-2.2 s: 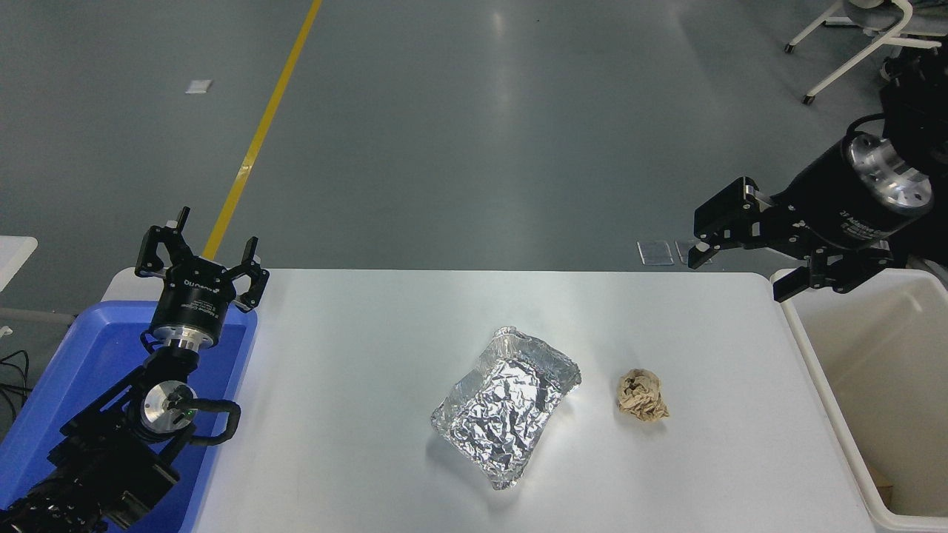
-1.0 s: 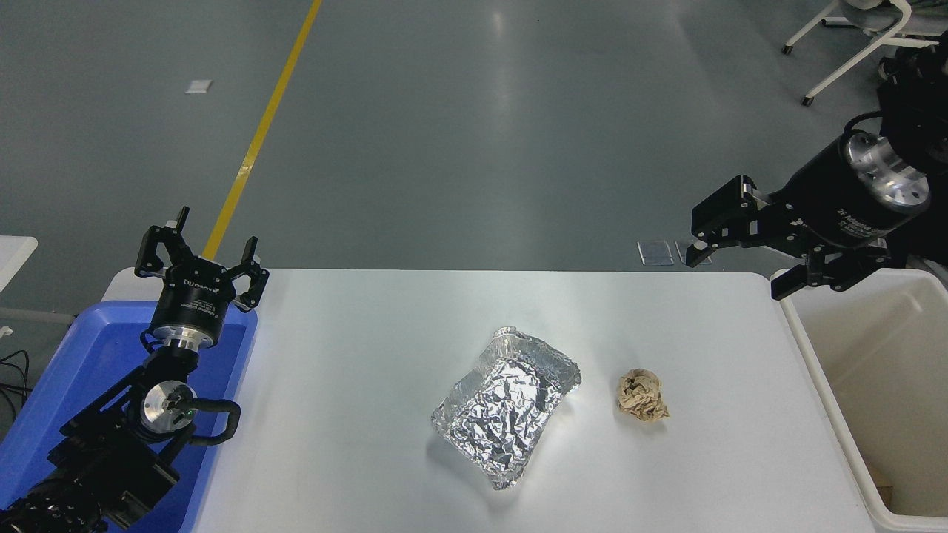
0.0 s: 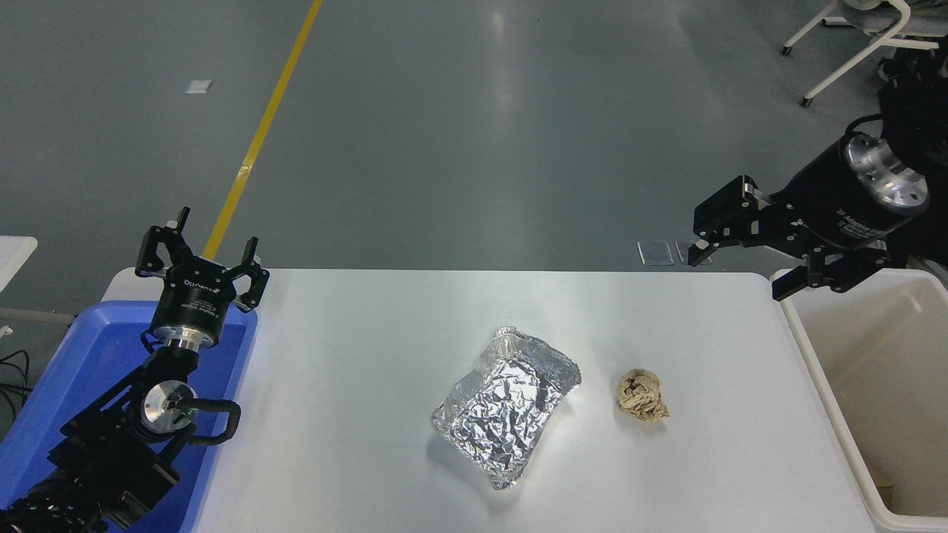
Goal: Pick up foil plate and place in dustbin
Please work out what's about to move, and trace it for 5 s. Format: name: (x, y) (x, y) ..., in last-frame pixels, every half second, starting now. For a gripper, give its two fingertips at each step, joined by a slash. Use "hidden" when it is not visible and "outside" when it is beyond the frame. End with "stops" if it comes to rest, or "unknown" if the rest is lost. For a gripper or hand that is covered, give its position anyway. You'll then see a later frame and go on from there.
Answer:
robot's right gripper: (697, 259)/(775, 291) (701, 254)/(778, 288) (691, 263)/(768, 295) (660, 256)/(732, 284) (592, 298)/(653, 326) (557, 374)/(610, 405) (544, 398)/(591, 435) (523, 405)/(567, 444) (535, 419)/(552, 433) (542, 419)/(545, 422) (547, 425)/(547, 425)

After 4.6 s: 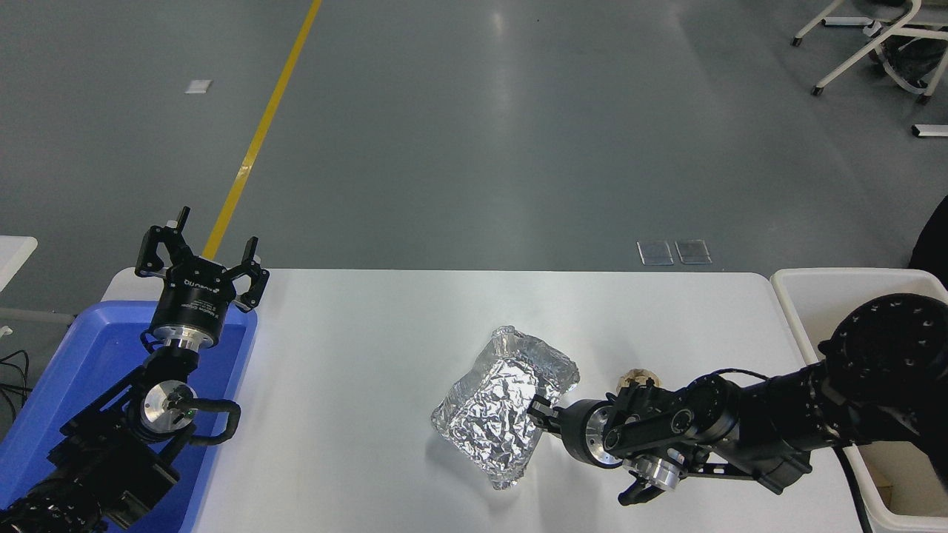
crumpled silver foil plate: (505, 406) (508, 403) (542, 340) (596, 230) (638, 156) (753, 113) (895, 140) (943, 241) (925, 342) hidden hidden
robot's right gripper: (542, 421)/(544, 422) (547, 423)/(547, 423) (588, 349)/(588, 349) (648, 232)/(648, 232) (692, 159)/(692, 159) (805, 110)/(805, 110) outside outside outside outside outside

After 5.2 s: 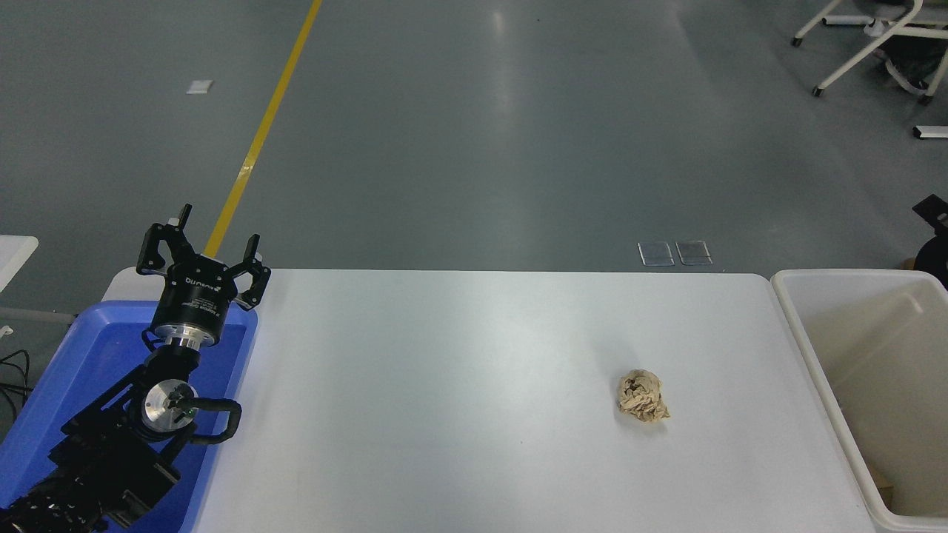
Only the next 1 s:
robot's right gripper: (929, 203)/outside (788, 138)/(843, 173) (676, 173)/(740, 199)

